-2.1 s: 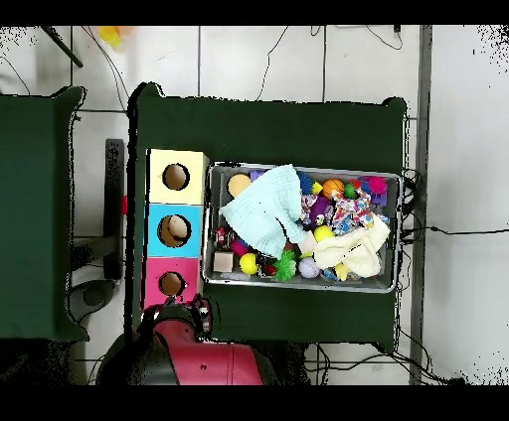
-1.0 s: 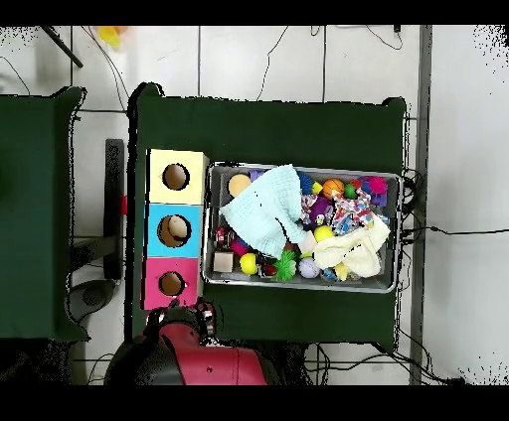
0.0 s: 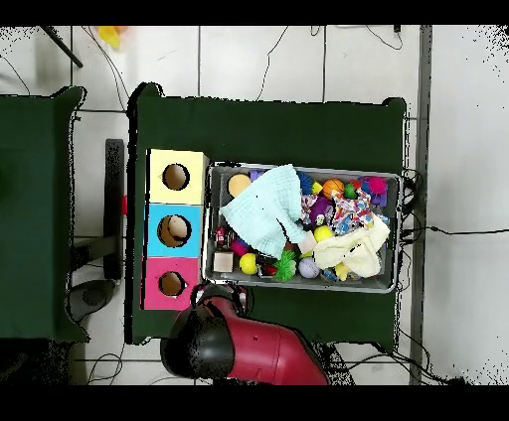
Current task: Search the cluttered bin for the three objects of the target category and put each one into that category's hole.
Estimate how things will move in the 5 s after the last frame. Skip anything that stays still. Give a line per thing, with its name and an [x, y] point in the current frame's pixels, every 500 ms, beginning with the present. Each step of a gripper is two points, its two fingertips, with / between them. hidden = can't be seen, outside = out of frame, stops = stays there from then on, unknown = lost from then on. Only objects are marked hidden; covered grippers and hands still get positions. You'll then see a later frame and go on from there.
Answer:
gripper: [218, 281]/[235, 282] [235, 289]/[252, 291] [249, 300]/[267, 303] [247, 300]/[264, 302] [252, 300]/[268, 301] [264, 294]/[280, 296] [281, 299]/[297, 301] [295, 301]/[310, 304] [315, 289]/[330, 293] [328, 270]/[342, 273] [334, 257]/[349, 260]

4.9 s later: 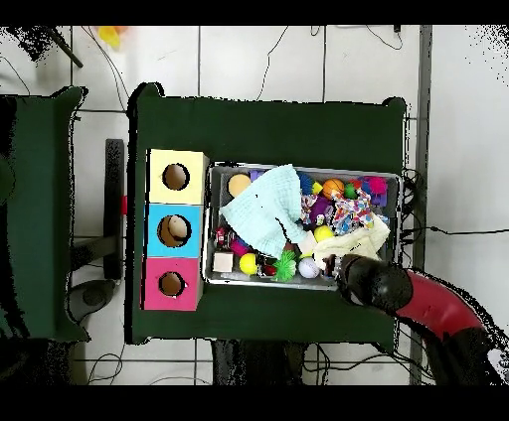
pale yellow cloth: [354, 247] [359, 244] [366, 242] [363, 244] stops
gripper: [332, 260]/[346, 263] [344, 249]/[358, 252] [355, 242]/[369, 245] [364, 242]/[379, 246] [362, 240]/[379, 243] [350, 237]/[366, 240] [340, 234]/[356, 237] [341, 227]/[356, 229] [346, 218]/[362, 221] [351, 208]/[366, 210] [347, 201]/[363, 204]

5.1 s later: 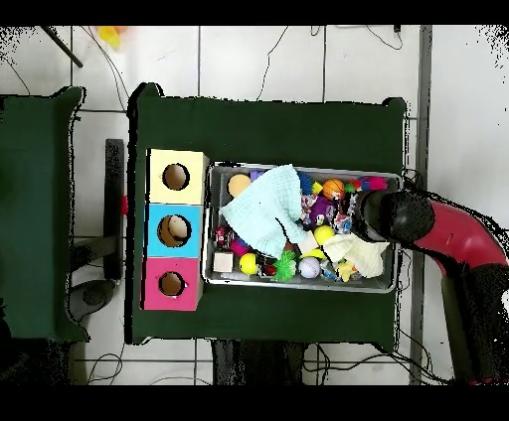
multicoloured patterned cloth: [353, 211] [353, 211] [353, 211] [352, 212] [352, 211] [354, 209] [357, 207] [351, 208] [325, 212] [291, 216] [262, 222]
gripper: [346, 202]/[362, 204] [342, 204]/[357, 206] [339, 205]/[353, 207] [344, 207]/[345, 207] [345, 207]/[345, 207] [351, 206]/[351, 206] [364, 202]/[364, 202] [355, 209]/[355, 209] [320, 215]/[320, 215] [282, 219]/[282, 219] [253, 229]/[253, 229]

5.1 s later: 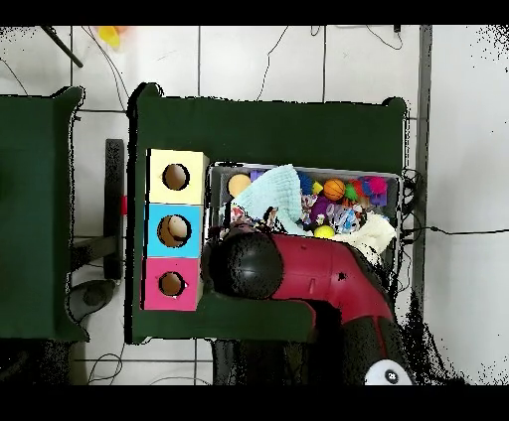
multicoloured patterned cloth: [254, 223] [225, 230] [196, 239] [187, 240] [182, 229] [177, 213] [174, 197] [177, 190] [180, 193] stops
gripper: [247, 230]/[247, 230] [219, 237]/[219, 237] [191, 246]/[191, 246] [180, 250]/[180, 250] [174, 238]/[174, 238] [164, 217]/[164, 217] [160, 198]/[160, 198] [166, 191]/[166, 191] [170, 197]/[170, 197] stops

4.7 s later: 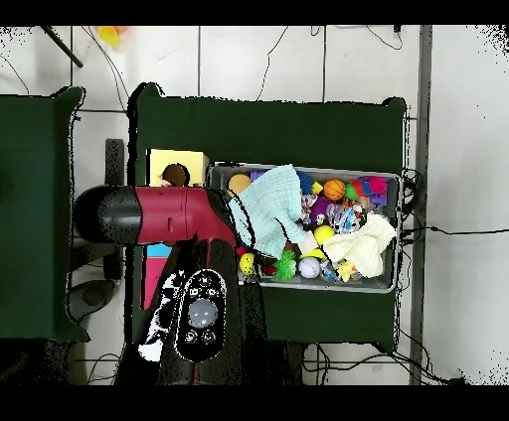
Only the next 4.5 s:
multicoloured patterned cloth: [178, 197] [179, 195] [182, 192] [183, 188] [183, 184] [184, 180] [185, 177] [184, 173] stops
gripper: [171, 202]/[171, 202] [172, 199]/[172, 199] [176, 196]/[176, 196] [175, 189]/[175, 189] [174, 182]/[174, 182] [175, 177]/[175, 177] [177, 171]/[177, 171] [181, 170]/[181, 170] [181, 170]/[183, 170] [178, 169]/[190, 172]

